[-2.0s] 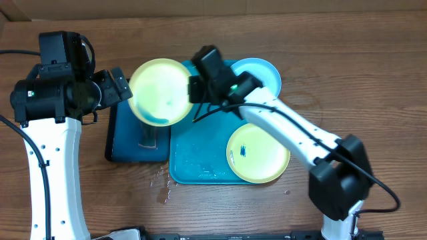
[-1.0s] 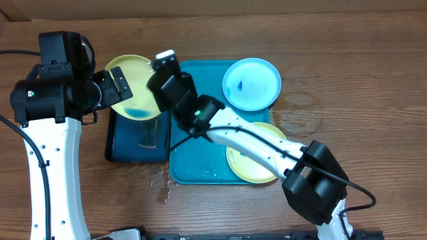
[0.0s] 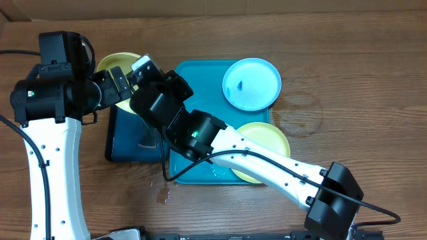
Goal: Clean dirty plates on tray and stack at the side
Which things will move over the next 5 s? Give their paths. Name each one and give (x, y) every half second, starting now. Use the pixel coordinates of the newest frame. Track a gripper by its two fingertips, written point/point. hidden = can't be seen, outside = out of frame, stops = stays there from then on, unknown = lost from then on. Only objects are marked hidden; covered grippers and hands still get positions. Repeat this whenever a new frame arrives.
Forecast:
yellow plate with blue liquid: (125, 84) (125, 84) (125, 84) (125, 83) (125, 83) (125, 83) (125, 83) (126, 83) (153, 87) (180, 80) (220, 70)
robot's right gripper: (163, 73)/(163, 73) (163, 73)/(163, 73) (163, 73)/(163, 73) (162, 71)/(162, 71) (162, 71)/(162, 71) (162, 71)/(162, 71) (162, 71)/(162, 71) (162, 70)/(162, 70) (192, 79)/(192, 79) (203, 85)/(203, 85) (267, 65)/(267, 65)

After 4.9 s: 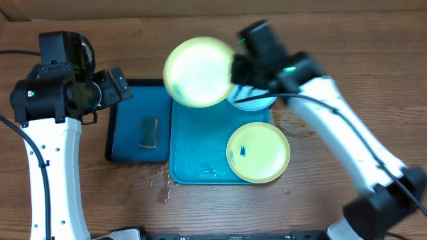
yellow plate with blue liquid: (200, 72) (302, 61) (316, 92) (320, 102) (315, 106) (312, 109) stops
robot's right gripper: (245, 69)/(245, 69) (339, 75)/(339, 75) (346, 106)/(346, 106) (350, 114)/(350, 114) (342, 120)/(342, 120) (335, 120)/(343, 126) (325, 120)/(337, 128) (309, 127)/(325, 136) (293, 139)/(310, 145) (289, 147)/(303, 152) (291, 151)/(301, 154)

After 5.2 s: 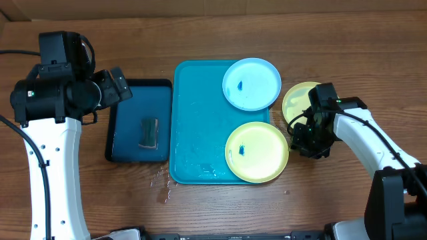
yellow plate with blue spot: (257, 152) (257, 152) (257, 152) (253, 147) (240, 141) (220, 131) (213, 130) (214, 133) (213, 133) stops
robot's right gripper: (290, 150)/(300, 154) (286, 149)/(297, 153) (285, 151)/(293, 153) (287, 152)/(289, 153) (267, 147)/(267, 147) (244, 134)/(244, 134) (242, 133)/(247, 133) (241, 137)/(249, 139) (240, 146)/(240, 146) (235, 139)/(243, 142) (237, 142)/(240, 143)

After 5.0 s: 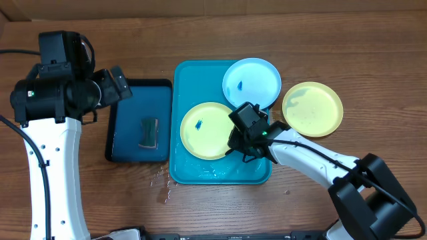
robot's left gripper: (86, 101)/(123, 84) (111, 109)/(137, 97) (131, 127)/(156, 120) (135, 126)/(156, 121) (139, 126)/(161, 121) (139, 127)/(161, 122) (140, 129)/(162, 124) (144, 125)/(163, 121) (141, 121)/(157, 118) (142, 129)/(156, 126) (144, 134)/(158, 130)

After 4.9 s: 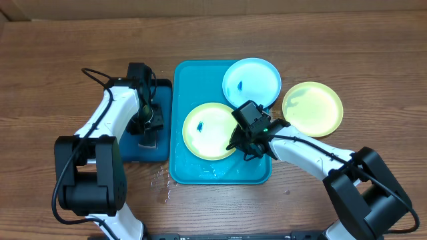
dark green sponge: (148, 133) (151, 135) (139, 112) (133, 106) (138, 107) (144, 109) (155, 119) (159, 124) stops
robot's left gripper: (143, 131)/(157, 128) (151, 138)/(151, 138) (140, 113)/(140, 113) (132, 106)/(132, 106) (129, 107)/(129, 107) (144, 111)/(145, 111) (161, 119)/(161, 119) (159, 125)/(159, 125) (158, 126)/(158, 126) (163, 125)/(163, 125) (167, 127)/(167, 127)

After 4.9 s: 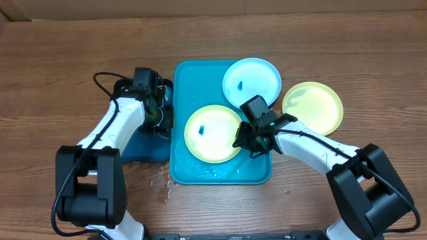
dark green sponge: (163, 124) (149, 116) (137, 110) (137, 110) (137, 110) (137, 109) (153, 103) (182, 111) (195, 123) stops
robot's left gripper: (168, 126)/(168, 126) (147, 118)/(147, 118) (137, 111)/(137, 111) (135, 112)/(135, 112) (140, 110)/(140, 110) (137, 110)/(137, 110) (158, 104)/(158, 104) (192, 109)/(192, 109) (194, 123)/(195, 123) stops

